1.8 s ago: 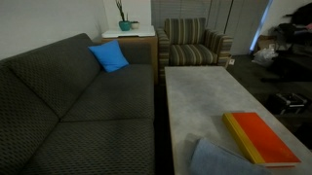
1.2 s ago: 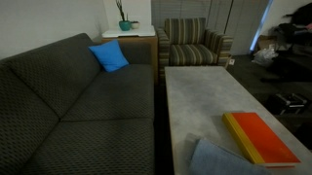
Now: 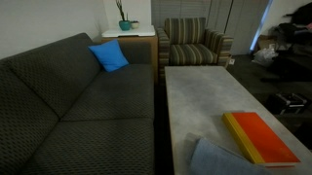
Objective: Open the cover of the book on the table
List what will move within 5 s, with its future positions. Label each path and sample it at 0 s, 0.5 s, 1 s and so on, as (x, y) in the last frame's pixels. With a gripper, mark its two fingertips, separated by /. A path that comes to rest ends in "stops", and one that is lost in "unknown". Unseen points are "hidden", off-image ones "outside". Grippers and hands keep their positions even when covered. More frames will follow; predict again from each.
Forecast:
gripper: outside outside outside/(300, 47) outside/(278, 83) outside/(278, 82) outside/(281, 84) outside/(296, 105) outside/(292, 106) outside/(292, 121) (310, 128)/(295, 128) (295, 133)/(293, 133)

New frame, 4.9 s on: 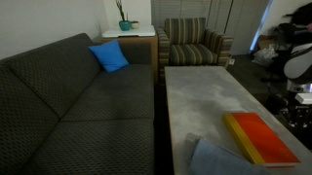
orange book with yellow spine: (259, 139) (259, 139) (259, 139) (258, 139) (258, 139) (256, 139) (248, 137) (243, 136) stops
gripper: (300, 131)/(294, 131) (285, 135)/(285, 135) (278, 135)/(277, 135) (279, 138)/(279, 138) (283, 142)/(283, 142) (283, 143)/(283, 143) (274, 135)/(274, 135) (262, 126)/(261, 126) (253, 121)/(253, 121) (266, 123)/(266, 123) (270, 123)/(270, 123)

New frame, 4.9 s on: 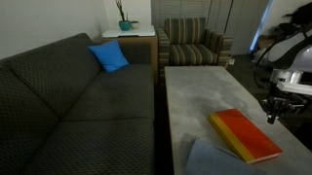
orange book with yellow spine: (243, 136) (243, 136) (243, 136) (243, 136) (243, 136) (241, 136) (235, 134) (231, 130) (228, 127) (224, 125) (222, 126)
folded blue cloth: (218, 162) (218, 162) (218, 162) (218, 162) (218, 162) (213, 162) (206, 162) stops
gripper: (270, 123)/(270, 123) (270, 123)/(270, 123) (271, 124)/(271, 124) (274, 134)/(274, 134) (271, 140)/(271, 139) (269, 142)/(269, 142) (259, 138)/(259, 138) (247, 125)/(247, 125) (237, 116)/(237, 116) (225, 111)/(225, 111) (227, 118)/(227, 118)

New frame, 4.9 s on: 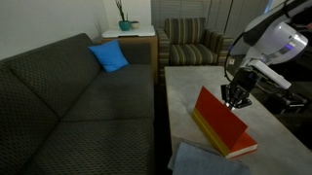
orange book with yellow spine: (222, 125) (221, 127) (221, 129) (221, 130) (222, 131) (222, 132) (222, 132) (222, 132) (221, 132) (218, 131) (216, 131)
gripper: (225, 115)/(225, 114) (230, 126)/(229, 126) (226, 132)/(226, 132) (224, 137)/(223, 137) (222, 140)/(221, 140) (221, 142)/(221, 142) (221, 142)/(221, 142) (221, 142)/(221, 142) (214, 137)/(214, 137) (202, 132)/(201, 131) (199, 135)/(199, 135)

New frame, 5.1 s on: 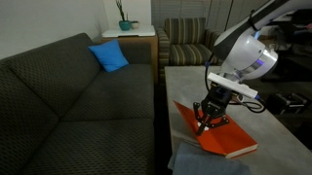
orange book with yellow spine: (216, 131) (214, 132) (213, 132) (213, 132) (212, 133) (212, 133) (212, 133) (211, 134) (210, 137) (211, 135) (213, 132)
gripper: (199, 136)/(199, 136) (200, 147)/(199, 147) (204, 153)/(204, 153) (206, 152)/(206, 152) (199, 141)/(198, 141) (197, 139)/(197, 139) (197, 139)/(197, 139) (195, 136)/(195, 136) (199, 144)/(199, 144) (199, 139)/(199, 139) (200, 124)/(200, 124)

